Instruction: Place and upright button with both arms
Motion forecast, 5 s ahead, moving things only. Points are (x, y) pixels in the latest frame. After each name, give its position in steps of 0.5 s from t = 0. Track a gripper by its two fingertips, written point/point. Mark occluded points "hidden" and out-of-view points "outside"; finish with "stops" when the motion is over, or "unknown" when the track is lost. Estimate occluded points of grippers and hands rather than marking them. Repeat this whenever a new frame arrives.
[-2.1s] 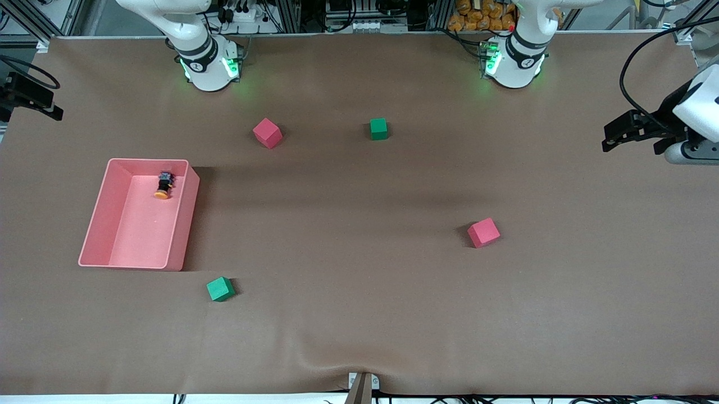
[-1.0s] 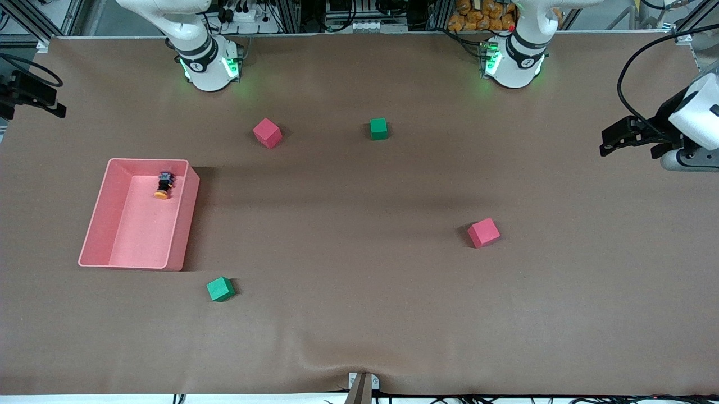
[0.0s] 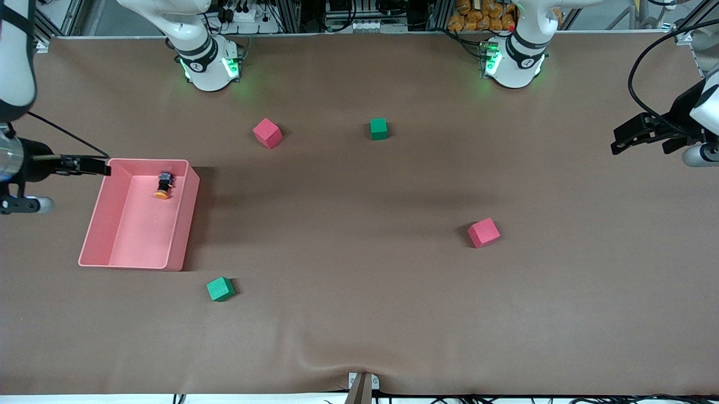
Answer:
robot's left gripper: (615, 151)/(662, 149) (615, 150)/(662, 148) (614, 147)/(662, 145) (619, 147)/(666, 145) (619, 148)/(666, 145) (620, 149)/(667, 146) (624, 149)/(671, 146) (627, 149)/(674, 146) (632, 150)/(679, 145) (639, 150)/(685, 145) (644, 150)/(690, 144)
robot's right gripper: (72, 171)/(109, 171) (103, 182)/(137, 182) (126, 193)/(157, 192) (124, 191)/(153, 189) (134, 194)/(162, 191) (139, 193)/(166, 190) (143, 189)/(170, 188) (150, 184)/(176, 184) (155, 183)/(182, 182) stops

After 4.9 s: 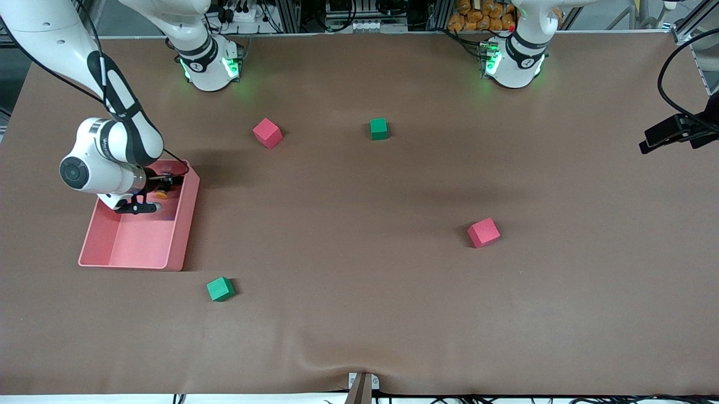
black push button with orange cap: (164, 185) (170, 184) (171, 184) (171, 184) (170, 185) (166, 188) (154, 196) (159, 201) (210, 199) (296, 198) (353, 194)
robot's left gripper: (644, 150)/(690, 144) (644, 150)/(690, 144) (644, 150)/(690, 144) (651, 143)/(699, 138) (652, 143)/(700, 137) (652, 143)/(700, 137) (645, 150)/(693, 145) (642, 151)/(689, 147) (637, 151)/(685, 147) (631, 151)/(679, 148) (605, 152)/(652, 153)
robot's right gripper: (156, 183)/(182, 182) (161, 186)/(188, 184) (161, 185)/(187, 184) (156, 181)/(182, 180) (164, 178)/(180, 177) (166, 179)/(177, 179) (151, 195)/(163, 194) (142, 200)/(156, 197) (202, 197)/(215, 192) (293, 198)/(305, 192) (351, 195)/(364, 193)

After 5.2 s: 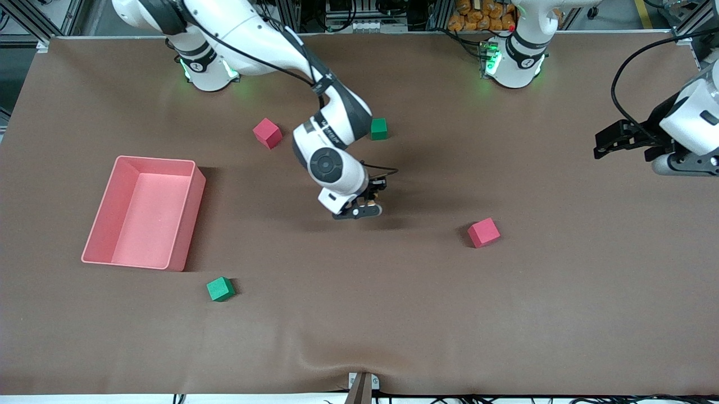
robot's left gripper: (597, 155)/(644, 157) (582, 161)/(627, 164) (575, 161)/(619, 165) (549, 168)/(587, 171) (548, 160)/(585, 162) (545, 161)/(582, 163) (516, 174)/(550, 173) (458, 174)/(493, 168) (428, 181)/(461, 173) (400, 193)/(429, 187) (380, 194)/(407, 189)
robot's right gripper: (364, 190)/(377, 189) (376, 191)/(389, 190) (371, 189)/(397, 187) (365, 191)/(393, 190) (331, 206)/(361, 205) (276, 214)/(308, 211) (182, 186)/(219, 180) (99, 180)/(140, 173) (38, 160)/(84, 152) (17, 145)/(67, 138) (23, 131)/(69, 128)

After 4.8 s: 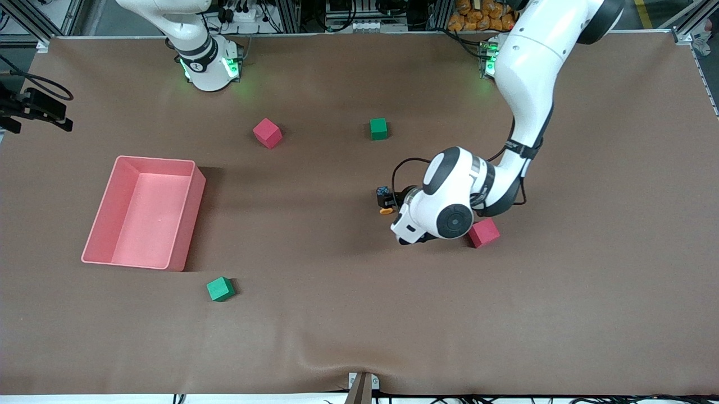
black push button with orange cap: (384, 201) (384, 201) (384, 201) (384, 201) (384, 201) (384, 201) hidden hidden (368, 232) (365, 226) (361, 219)
robot's left gripper: (385, 195)/(412, 190) (378, 190)/(402, 186) (379, 190)/(400, 187) (374, 195)/(393, 191) (374, 195)/(390, 192) (374, 196)/(386, 193) (367, 201)/(378, 196) (360, 224)/(372, 218) (354, 227)/(365, 220) (351, 227)/(361, 219) (350, 222)/(360, 215)
robot's right gripper: (22, 129)/(69, 127) (15, 141)/(62, 140) (17, 147)/(64, 145) (20, 147)/(66, 146) (25, 136)/(70, 135) (19, 135)/(65, 134) stops

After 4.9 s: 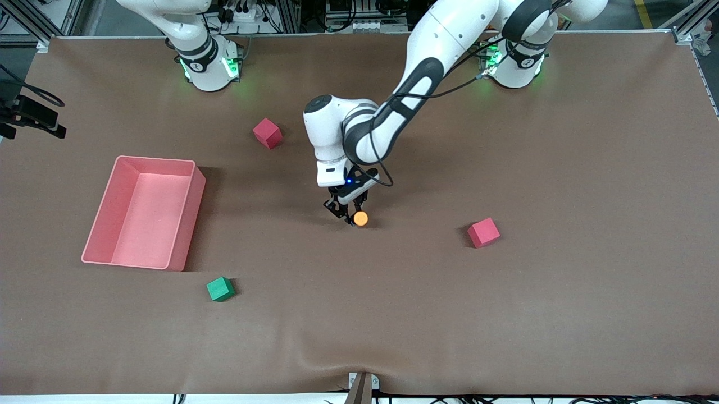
robot's left gripper: (348, 221)/(358, 214) (357, 223)/(367, 217) (357, 223)/(368, 216) (346, 219)/(370, 203) (335, 190)/(361, 171) (387, 192)/(420, 171) (485, 203)/(520, 179) (544, 199)/(586, 183) (589, 167)/(638, 162) (614, 142)/(666, 139) (629, 133)/(681, 134)

